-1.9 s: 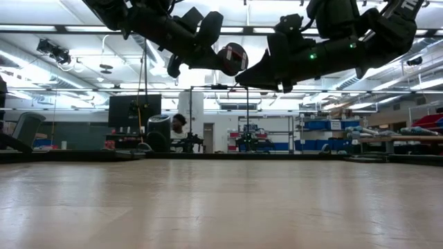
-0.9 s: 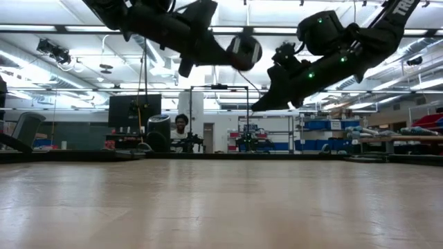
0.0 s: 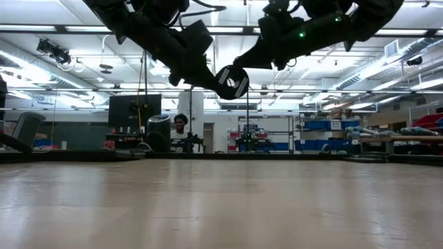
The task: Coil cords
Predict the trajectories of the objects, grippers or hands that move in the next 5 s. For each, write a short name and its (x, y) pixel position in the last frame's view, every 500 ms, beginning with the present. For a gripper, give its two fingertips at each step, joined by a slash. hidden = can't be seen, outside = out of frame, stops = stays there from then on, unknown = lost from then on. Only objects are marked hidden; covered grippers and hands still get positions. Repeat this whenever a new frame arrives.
black spool of red wire: (232, 82) (240, 75) (246, 68) (252, 66) (259, 73) (257, 73) (252, 69) (253, 72) (253, 75) (253, 71) (255, 76)
robot's left gripper: (219, 89)/(219, 89) (232, 87)/(232, 87) (239, 78)/(239, 78) (246, 72)/(246, 72) (252, 84)/(252, 84) (253, 79)/(253, 79) (240, 68)/(240, 68) (239, 76)/(239, 76) (240, 74)/(240, 74) (240, 70)/(240, 70) (240, 69)/(240, 69)
robot's right gripper: (235, 64)/(235, 65) (226, 60)/(226, 60) (223, 52)/(224, 54) (222, 43)/(225, 45) (222, 56)/(225, 58) (234, 59)/(236, 62) (239, 63)/(241, 65) (252, 56)/(253, 58) (263, 62)/(263, 64) (259, 65)/(259, 68) (252, 76)/(252, 77)

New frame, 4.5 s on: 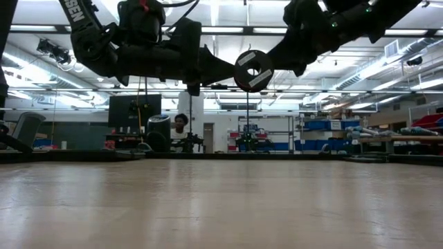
black spool of red wire: (253, 71) (255, 76) (256, 81) (257, 86) (258, 90) (255, 91) (248, 96) (243, 97) (239, 91) stops
robot's left gripper: (240, 70)/(240, 70) (240, 69)/(240, 69) (239, 75)/(241, 70) (233, 67)/(235, 61) (236, 57)/(237, 47) (240, 64)/(241, 54) (242, 58)/(242, 48) (244, 57)/(245, 46) (245, 58)/(245, 47) (244, 62)/(246, 55) (239, 70)/(241, 64)
robot's right gripper: (259, 65)/(259, 68) (252, 76)/(252, 77) (257, 82)/(257, 82) (263, 82)/(263, 82) (265, 87)/(265, 87) (264, 85)/(264, 85) (254, 93)/(254, 93) (249, 89)/(249, 89) (247, 88)/(247, 88) (243, 79)/(243, 79) (247, 88)/(247, 88)

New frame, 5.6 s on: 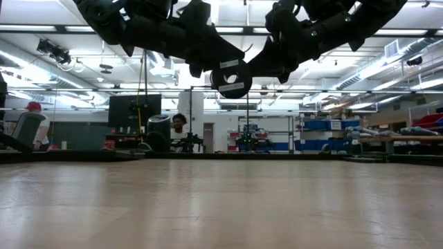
black spool of red wire: (231, 79) (236, 86) (240, 91) (242, 90) (240, 88) (236, 79) (238, 84) (244, 93) (247, 98) (257, 115) (251, 126)
robot's left gripper: (241, 62)/(244, 56) (247, 61)/(247, 61) (230, 58)/(230, 58) (220, 80)/(220, 80) (215, 86)/(215, 85) (219, 87)/(219, 85) (217, 92)/(217, 91) (215, 96)/(215, 95) (214, 81)/(214, 80) (199, 91)/(199, 90) (201, 80)/(202, 79)
robot's right gripper: (240, 73)/(240, 73) (241, 75)/(241, 75) (247, 87)/(247, 87) (248, 86)/(248, 86) (246, 82)/(246, 82) (242, 73)/(242, 73) (244, 80)/(244, 80) (247, 85)/(247, 85) (252, 93)/(252, 93) (261, 109)/(261, 109) (251, 120)/(251, 120)

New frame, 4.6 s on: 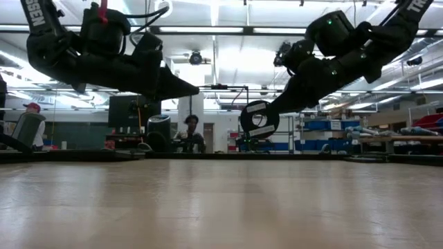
black spool of red wire: (260, 120) (249, 127) (239, 135) (237, 137) (237, 137) (236, 136) (232, 134) (234, 137) (234, 131) (234, 124) (235, 114)
robot's left gripper: (198, 92)/(199, 91) (202, 84)/(202, 83) (200, 92)/(201, 91) (199, 93)/(200, 92) (207, 95)/(207, 94) (213, 102)/(213, 100) (216, 114)/(216, 111) (220, 118)/(220, 118) (216, 127)/(216, 127) (217, 125)/(216, 124) (216, 120)/(215, 118)
robot's right gripper: (263, 112)/(263, 112) (246, 126)/(246, 126) (242, 130)/(242, 130) (243, 132)/(243, 132) (243, 132)/(243, 132) (244, 134)/(244, 134) (238, 127)/(238, 127) (240, 132)/(240, 132) (240, 127)/(240, 127) (239, 120)/(239, 120) (239, 114)/(239, 114)

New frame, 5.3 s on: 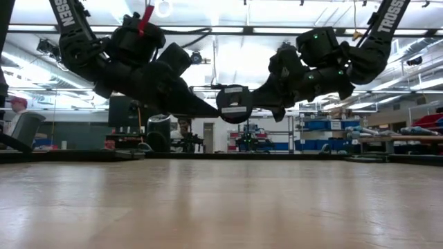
black spool of red wire: (235, 104) (240, 116) (242, 124) (238, 122) (235, 120) (235, 119) (230, 108) (226, 95) (232, 101) (240, 112) (248, 123)
robot's left gripper: (218, 115)/(217, 114) (208, 110)/(208, 110) (213, 95)/(213, 94) (216, 87)/(216, 86) (217, 89)/(218, 87) (216, 93)/(216, 93) (211, 105)/(211, 105) (214, 97)/(214, 97) (237, 107)/(237, 107) (256, 110)/(256, 110) (264, 110)/(264, 110)
robot's right gripper: (241, 102)/(241, 102) (247, 113)/(247, 113) (248, 120)/(248, 120) (245, 118)/(245, 118) (242, 115)/(242, 115) (242, 115)/(242, 115) (238, 102)/(238, 102) (235, 95)/(235, 95) (237, 98)/(237, 98) (243, 113)/(243, 113) (242, 118)/(242, 118)

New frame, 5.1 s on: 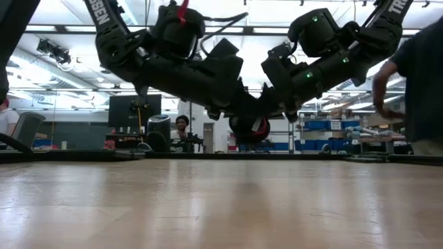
black spool of red wire: (249, 125) (256, 132) (264, 139) (264, 142) (263, 144) (262, 146) (261, 147) (263, 147) (265, 147) (260, 147) (253, 147)
robot's left gripper: (269, 111)/(269, 111) (270, 115)/(270, 115) (287, 125)/(287, 125) (285, 126)/(288, 126) (280, 123)/(283, 123) (244, 125)/(244, 127) (219, 122)/(218, 123) (221, 120)/(220, 121) (220, 121)/(220, 121) (221, 120)/(220, 121) (224, 117)/(224, 117)
robot's right gripper: (243, 119)/(243, 119) (246, 125)/(246, 125) (251, 133)/(251, 133) (251, 133)/(251, 133) (253, 135)/(253, 135) (245, 137)/(245, 137) (244, 138)/(244, 138) (247, 141)/(248, 141) (252, 133)/(253, 134) (251, 126)/(252, 127) (251, 108)/(251, 109)

